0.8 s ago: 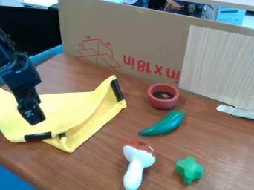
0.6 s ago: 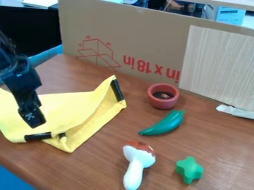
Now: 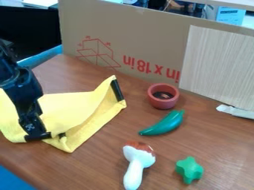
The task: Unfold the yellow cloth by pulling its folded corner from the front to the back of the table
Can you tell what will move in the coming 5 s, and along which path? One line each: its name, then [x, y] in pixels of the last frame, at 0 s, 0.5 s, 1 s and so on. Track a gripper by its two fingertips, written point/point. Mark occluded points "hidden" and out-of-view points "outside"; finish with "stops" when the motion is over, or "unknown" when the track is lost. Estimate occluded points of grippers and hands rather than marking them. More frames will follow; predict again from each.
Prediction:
yellow cloth: [62, 115] [62, 115] [62, 115] [61, 116] [61, 115] [61, 108] [58, 100] [59, 98] [60, 97] [61, 102] [61, 102]
black robot gripper: [40, 134]/[37, 117] [41, 142]/[39, 125] [41, 140]/[40, 131] [42, 139]/[41, 134] [46, 123]/[44, 119] [53, 88]/[50, 85] [60, 69]/[57, 67] [64, 61]/[61, 60] [67, 55]/[63, 55] [65, 62]/[57, 57] [65, 58]/[55, 54]

